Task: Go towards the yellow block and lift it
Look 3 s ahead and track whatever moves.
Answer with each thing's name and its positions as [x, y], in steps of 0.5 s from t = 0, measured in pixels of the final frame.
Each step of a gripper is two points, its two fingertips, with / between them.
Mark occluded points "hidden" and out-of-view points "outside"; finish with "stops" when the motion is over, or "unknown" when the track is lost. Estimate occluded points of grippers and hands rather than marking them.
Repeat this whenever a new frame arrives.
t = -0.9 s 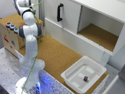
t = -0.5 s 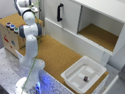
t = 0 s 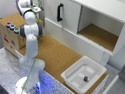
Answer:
gripper: [34, 17]/[28, 19] [34, 18]/[28, 20] [34, 20]/[29, 21] [32, 20]/[30, 21] [35, 18]/[32, 18] [39, 20]/[36, 19] [46, 25]/[44, 24]

